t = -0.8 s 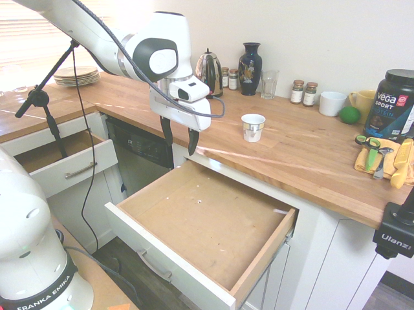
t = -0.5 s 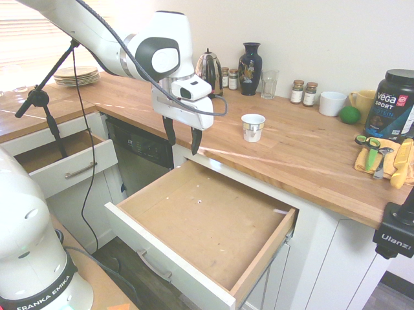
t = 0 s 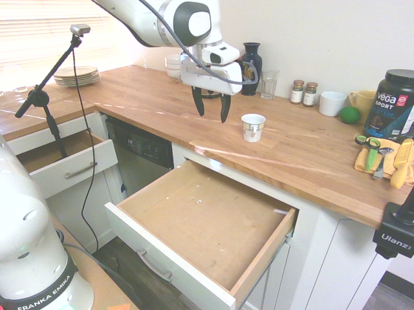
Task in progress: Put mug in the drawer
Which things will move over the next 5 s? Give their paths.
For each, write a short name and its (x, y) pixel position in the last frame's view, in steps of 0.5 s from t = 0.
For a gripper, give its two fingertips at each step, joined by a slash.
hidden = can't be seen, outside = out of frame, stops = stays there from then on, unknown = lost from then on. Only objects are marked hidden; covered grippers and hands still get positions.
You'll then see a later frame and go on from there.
white patterned mug: (253, 128) (253, 128) (253, 128) (252, 129) (252, 130) (251, 130) (250, 130) (248, 132) (241, 117) (224, 141) (206, 168)
gripper: (225, 119)/(206, 113) (245, 107)/(226, 102) (251, 118)/(233, 112) (249, 133)/(232, 127) (250, 135)/(233, 129) (248, 136)/(236, 130) (245, 136)/(239, 134) (241, 134)/(241, 134) (235, 119)/(235, 119) (216, 129)/(216, 129) (196, 165)/(196, 165)

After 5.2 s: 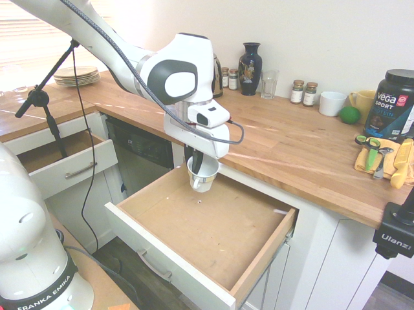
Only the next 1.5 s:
white patterned mug: (202, 174) (208, 214) (217, 226) (219, 225)
gripper: (195, 174)/(195, 174) (198, 208)/(198, 208) (209, 221)/(209, 221) (210, 219)/(210, 219)

